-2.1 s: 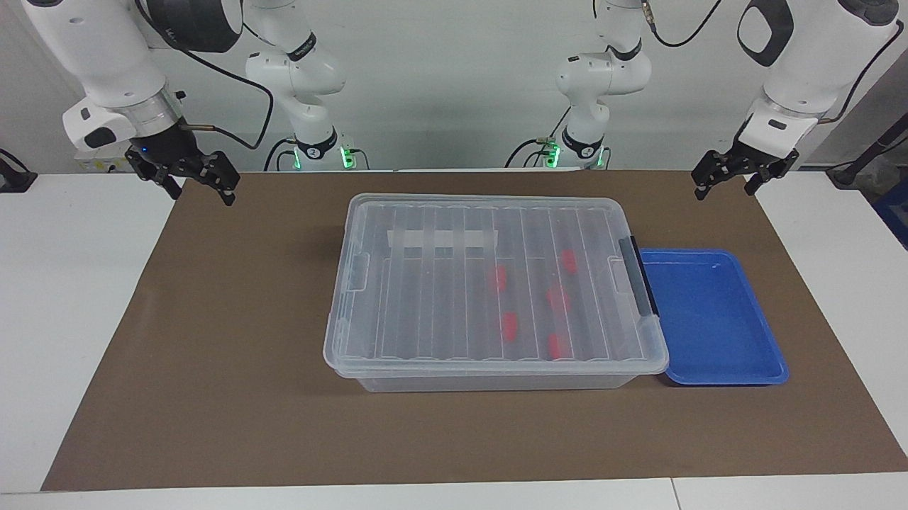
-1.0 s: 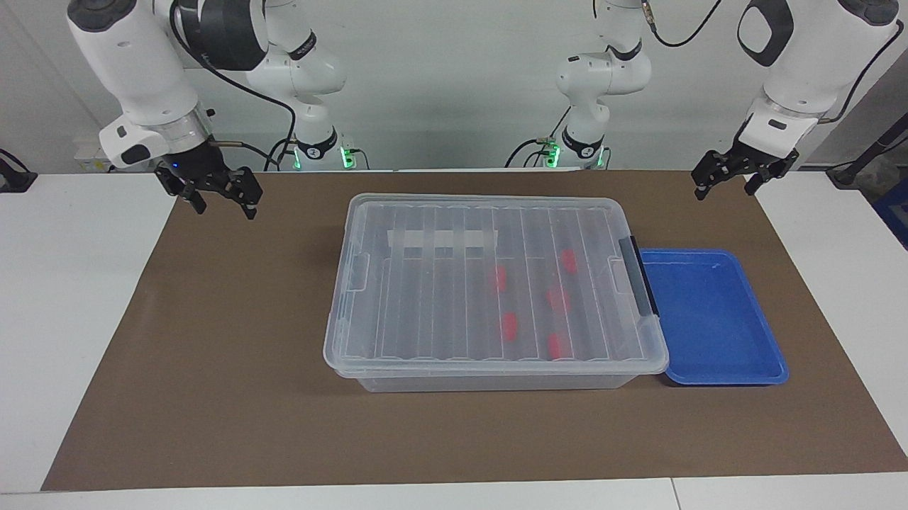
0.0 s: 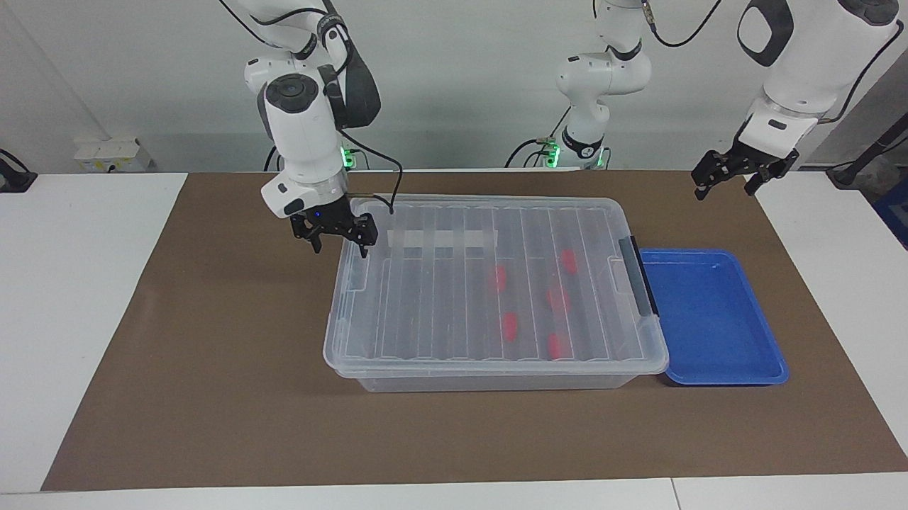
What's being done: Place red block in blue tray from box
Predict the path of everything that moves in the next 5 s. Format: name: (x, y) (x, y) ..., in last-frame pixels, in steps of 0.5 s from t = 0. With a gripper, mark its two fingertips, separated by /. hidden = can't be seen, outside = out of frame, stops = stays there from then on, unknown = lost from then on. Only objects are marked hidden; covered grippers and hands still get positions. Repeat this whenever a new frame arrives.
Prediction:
clear plastic box lid: (491, 281) (485, 279) (445, 279) (385, 279) (369, 280) stops
red block: (558, 299) (558, 299) (558, 299) (558, 299) (558, 299) (558, 299) (558, 299) (558, 299) (560, 300) (566, 297) (594, 277)
robot's left gripper: (703, 196)/(749, 191) (703, 196)/(749, 191) (703, 196)/(749, 191) (700, 196)/(746, 191) (682, 197)/(728, 191) (602, 221)/(645, 211) (571, 280)/(610, 268) (547, 300)/(580, 286) (546, 305)/(572, 295) (554, 301)/(566, 296) (574, 281)/(586, 274)
robot's right gripper: (320, 250)/(362, 254) (300, 251)/(343, 254) (261, 254)/(305, 253) (204, 258)/(250, 253) (182, 261)/(229, 255) (176, 260)/(225, 254) (176, 231)/(227, 232) (203, 212)/(253, 219) (217, 201)/(266, 211) (206, 203)/(255, 215) (196, 202)/(244, 214)

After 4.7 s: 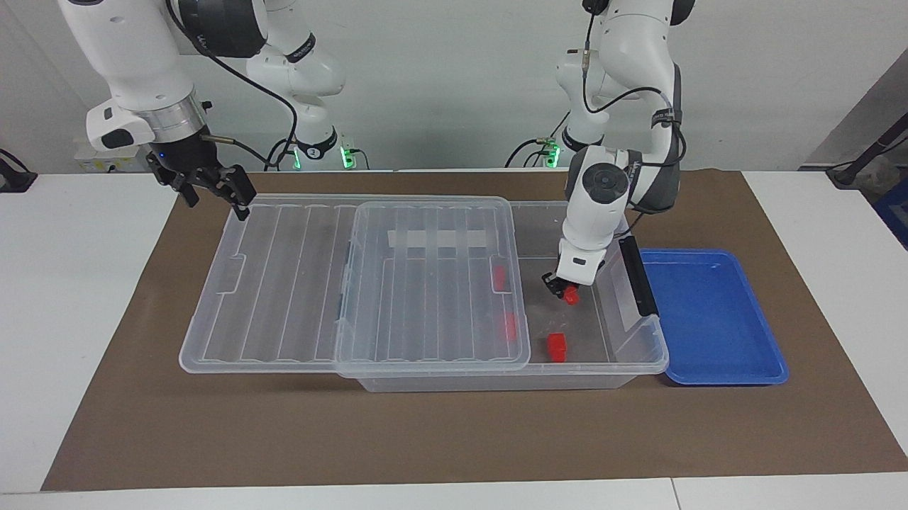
clear plastic box lid: (363, 281) (363, 281) (363, 281) (363, 281) (363, 281) (363, 281) (363, 281) (363, 281) (363, 281) (385, 281) (433, 280)
red block: (570, 293) (618, 263) (698, 250) (721, 279) (709, 302) (707, 307) (701, 309) stops
robot's left gripper: (561, 294)/(573, 289) (607, 260)/(620, 254) (688, 247)/(703, 244) (715, 277)/(730, 277) (698, 300)/(713, 301) (701, 305)/(715, 306) (691, 309)/(705, 309) (691, 300)/(727, 300) (716, 243)/(760, 244) (714, 186)/(762, 188) (691, 181)/(740, 185)
robot's right gripper: (195, 203)/(243, 216) (197, 195)/(246, 207) (190, 194)/(240, 204) (188, 194)/(237, 203) (187, 194)/(237, 202) (185, 197)/(235, 205) (159, 223)/(193, 228) (157, 250)/(157, 250) (185, 268)/(185, 268) (221, 273)/(222, 273) (281, 269)/(281, 269)

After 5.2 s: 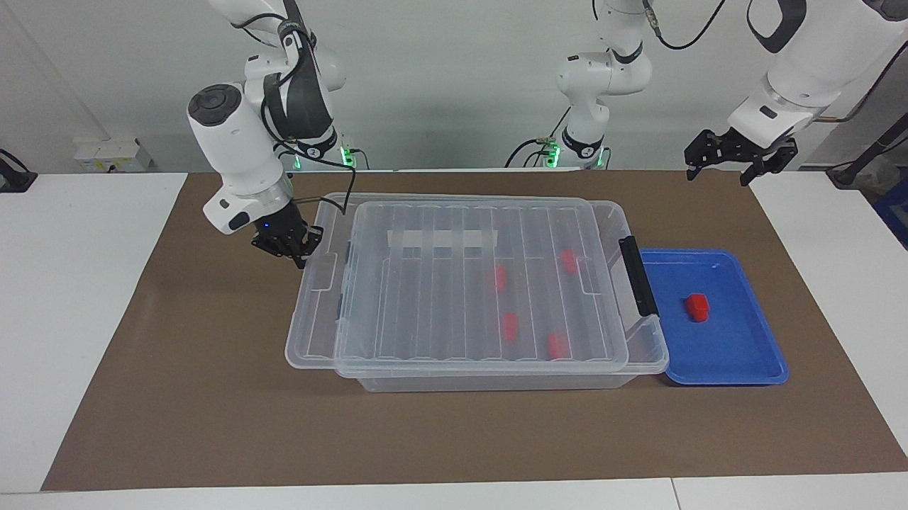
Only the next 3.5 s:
clear plastic box lid: (457, 279) (478, 279) (495, 282) stops
robot's left gripper: (694, 176)/(743, 181) (706, 176)/(755, 179) (706, 178)/(755, 181) (708, 192)/(758, 194) stops
robot's right gripper: (303, 265)/(303, 265) (324, 263)/(324, 263) (337, 261)/(337, 261) (313, 258)/(317, 257) (222, 231)/(261, 235) (184, 204)/(232, 211) (180, 194)/(229, 203) unknown

